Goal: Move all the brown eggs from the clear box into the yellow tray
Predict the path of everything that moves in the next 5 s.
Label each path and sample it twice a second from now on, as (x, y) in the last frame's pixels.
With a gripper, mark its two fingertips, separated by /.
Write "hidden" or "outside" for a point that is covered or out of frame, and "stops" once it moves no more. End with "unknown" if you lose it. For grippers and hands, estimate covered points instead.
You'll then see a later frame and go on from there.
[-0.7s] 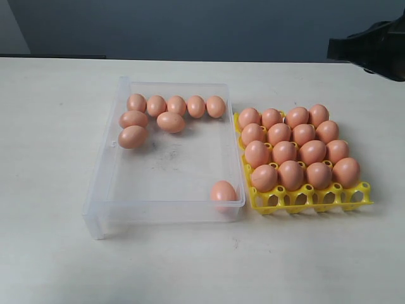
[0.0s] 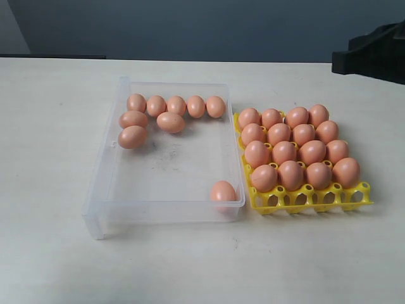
robot's right gripper: (355, 46)/(355, 46) (395, 81)/(395, 81) outside outside outside outside outside stops

